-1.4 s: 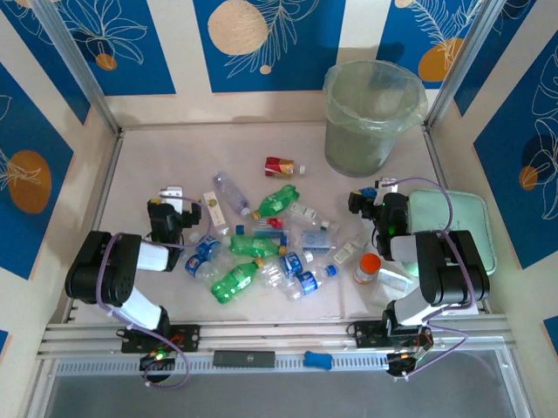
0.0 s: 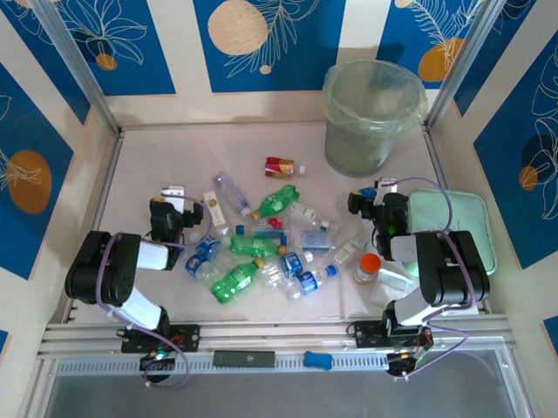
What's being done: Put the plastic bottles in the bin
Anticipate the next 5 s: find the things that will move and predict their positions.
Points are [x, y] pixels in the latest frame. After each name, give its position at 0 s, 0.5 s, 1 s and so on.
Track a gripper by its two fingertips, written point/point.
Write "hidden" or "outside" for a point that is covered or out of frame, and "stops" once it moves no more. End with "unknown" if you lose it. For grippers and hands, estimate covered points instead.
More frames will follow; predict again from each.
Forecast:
clear bottle with blue label: [359, 201] [359, 201] [359, 201] [359, 202] [359, 202] [367, 194] [385, 170] [384, 118] [373, 61] hidden hidden
robot's left gripper: [164, 199]/[194, 199] [147, 173]/[180, 168] [192, 173]/[220, 170] [231, 194]/[256, 192] [221, 191]/[248, 189] [216, 190]/[244, 187] [206, 186]/[235, 183] [193, 194]/[221, 188] [182, 203]/[210, 195] stops
robot's right gripper: [357, 193]/[386, 195] [365, 166]/[395, 172] [364, 187]/[383, 207] [359, 191]/[371, 215] [359, 195]/[366, 214] [362, 193]/[368, 207] [383, 176]/[393, 189] [385, 95]/[399, 104] [360, 68]/[374, 75] [351, 87]/[370, 96] [356, 74]/[381, 85]

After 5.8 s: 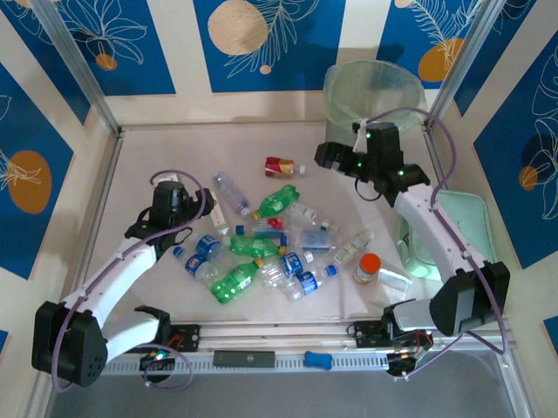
clear bottle with cream label: [215, 212] [215, 212] [215, 212] [213, 203] [210, 192] [236, 177] [252, 181] [257, 183] [265, 188] [277, 186] [300, 172]
robot's left gripper: [174, 205]/[203, 195] [196, 219]/[224, 211] [206, 221]/[230, 217] [209, 219]/[224, 216] [204, 198]/[220, 196] [234, 184]/[247, 187] [250, 189]/[261, 191] [256, 193]/[268, 195] [263, 195]/[273, 198] [254, 195]/[272, 199] [204, 192]/[231, 186]
robot's right gripper: [320, 153]/[348, 160] [308, 179]/[337, 186] [305, 182]/[333, 188] [303, 177]/[332, 185] [294, 172]/[320, 180] [269, 167]/[290, 172] [259, 174]/[280, 180] [257, 170]/[277, 175] [258, 170]/[275, 174] [268, 172]/[279, 176] [296, 153]/[308, 155]

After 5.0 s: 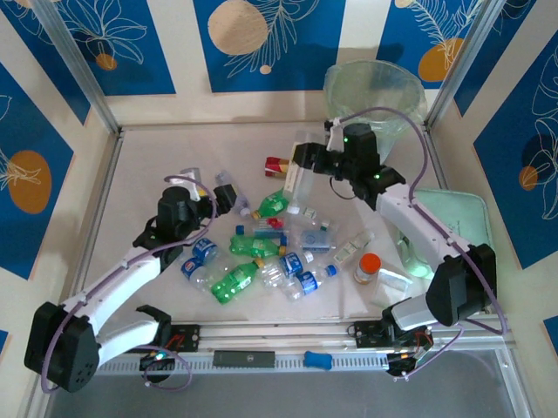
clear bottle with cream label: [300, 172] [342, 92] [370, 50] hidden hidden hidden hidden hidden hidden hidden hidden
Pepsi bottle with blue cap: [194, 270] [194, 270] [194, 270] [194, 270] [194, 270] [194, 270] [194, 270] [194, 270] [200, 265] [223, 234] [247, 204]
robot's left gripper: [204, 192]/[230, 187] [197, 208]/[220, 196] [202, 211]/[226, 203] [203, 213]/[227, 204] [201, 214]/[225, 206] [190, 231]/[217, 222] [182, 268]/[205, 256] [188, 288]/[207, 272] [195, 279]/[208, 267] [186, 257]/[200, 248] [232, 209]/[245, 208]
robot's right gripper: [296, 152]/[308, 154] [345, 63]/[362, 64] [360, 39]/[379, 39] [345, 86]/[366, 86] [345, 63]/[376, 64] [302, 127]/[332, 124] [283, 168]/[310, 165] [281, 171]/[309, 170] [280, 173]/[307, 172] [279, 172]/[307, 172] [273, 165]/[296, 166]

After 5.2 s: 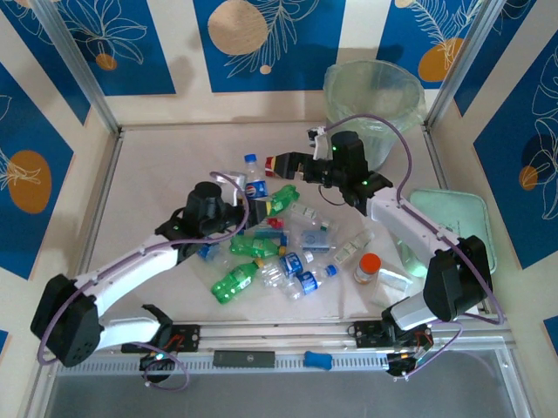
Pepsi bottle with blue cap: [256, 192] [276, 192] [278, 192] [298, 190] [341, 146] [380, 94] [377, 87] hidden hidden hidden hidden
robot's left gripper: [254, 201]/[267, 204] [275, 202]/[288, 207] [276, 201]/[288, 207] [266, 203]/[288, 210] [247, 206]/[274, 207] [240, 212]/[266, 212] [238, 214]/[264, 213] [236, 213]/[262, 213] [222, 209]/[251, 208] [197, 229]/[228, 222] [190, 261]/[218, 244]
robot's right gripper: [274, 162]/[295, 164] [271, 169]/[287, 171] [267, 176]/[277, 177] [285, 179]/[298, 181] [336, 132]/[351, 136] [377, 76]/[392, 83] [378, 68]/[391, 77] [365, 63]/[388, 76] [348, 82]/[377, 92] [302, 163]/[329, 167] [282, 174]/[308, 176]

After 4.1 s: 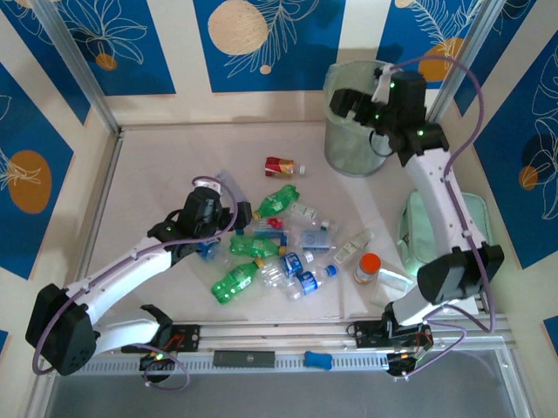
blue-label bottle with white cap: [214, 254] [214, 254] [214, 254] [213, 254] [212, 252] [206, 233] [216, 207] [217, 206] [219, 205] [246, 176] [281, 140]
robot's left gripper: [215, 209]/[245, 207] [193, 237]/[223, 229] [192, 262]/[218, 244] [200, 258]/[219, 241] [202, 252]/[215, 240] [194, 231]/[206, 219] [204, 204]/[216, 194] [211, 202]/[222, 192] [213, 204]/[223, 194] [213, 203]/[224, 190] [196, 207]/[211, 185]
robot's right gripper: [337, 99]/[366, 107] [297, 171]/[324, 174] [281, 175]/[307, 177] [282, 175]/[308, 176] [282, 176]/[309, 177] [271, 177]/[296, 176] [231, 211]/[249, 205] [220, 220]/[236, 215] [220, 219]/[235, 216] [221, 218]/[232, 216] [249, 192]/[261, 191]

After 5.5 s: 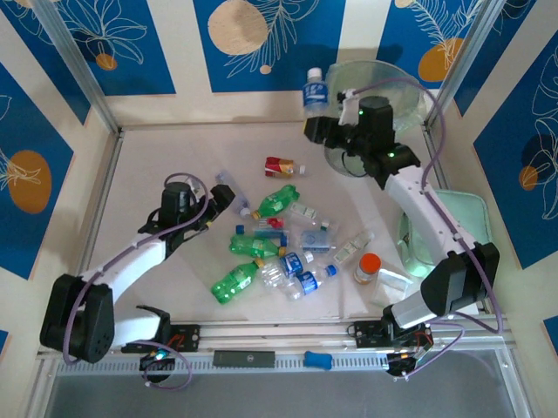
square clear bottle with pale blue label: [310, 240] [310, 240] [310, 240] [310, 240] [310, 240] [310, 240] [310, 240] [310, 240] [310, 237] [310, 227] [310, 224]
robot's left gripper: [215, 211]/[232, 194] [230, 207]/[249, 195] [233, 211]/[255, 203] [233, 212]/[256, 204] [230, 209]/[253, 201] [229, 208]/[253, 200] [227, 211]/[251, 203] [226, 211]/[250, 203] [225, 210]/[248, 202] stops
robot's right gripper: [306, 125]/[322, 126] [367, 83]/[385, 88] [361, 97]/[378, 102] [360, 88]/[386, 95] [334, 121]/[364, 123] [306, 204]/[336, 209] [314, 250]/[346, 261] [312, 250]/[342, 264] [315, 252]/[345, 267] [317, 235]/[345, 249] [330, 228]/[355, 247]

